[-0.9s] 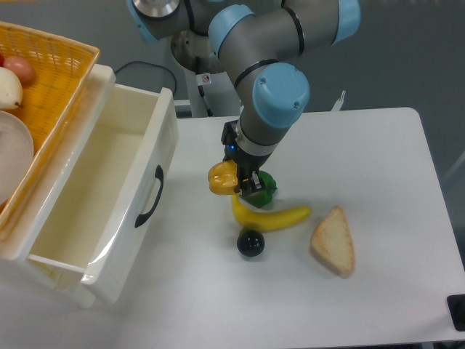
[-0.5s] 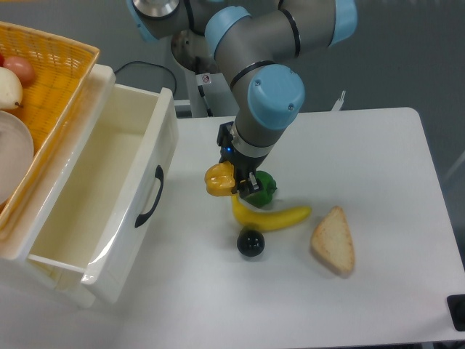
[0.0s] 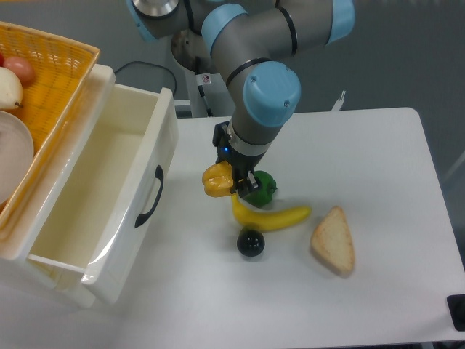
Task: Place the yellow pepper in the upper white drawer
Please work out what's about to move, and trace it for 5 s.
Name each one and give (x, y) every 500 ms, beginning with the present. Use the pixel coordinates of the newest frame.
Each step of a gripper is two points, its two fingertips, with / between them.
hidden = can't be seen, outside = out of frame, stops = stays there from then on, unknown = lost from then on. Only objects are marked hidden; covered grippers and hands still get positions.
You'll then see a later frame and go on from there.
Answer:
yellow bell pepper: (219, 180) (211, 173) (196, 161) (180, 150) (165, 138) (139, 135) (129, 135) (121, 137) (84, 176) (62, 204) (60, 216)
gripper: (233, 185)/(226, 171) (224, 178)/(215, 165) (215, 157)/(203, 145) (191, 146)/(178, 134) (179, 145)/(164, 132) (150, 141)/(135, 128) (145, 143)/(127, 127) (137, 149)/(111, 125) (143, 155)/(105, 119) (149, 160)/(110, 125) (207, 190)/(168, 161)

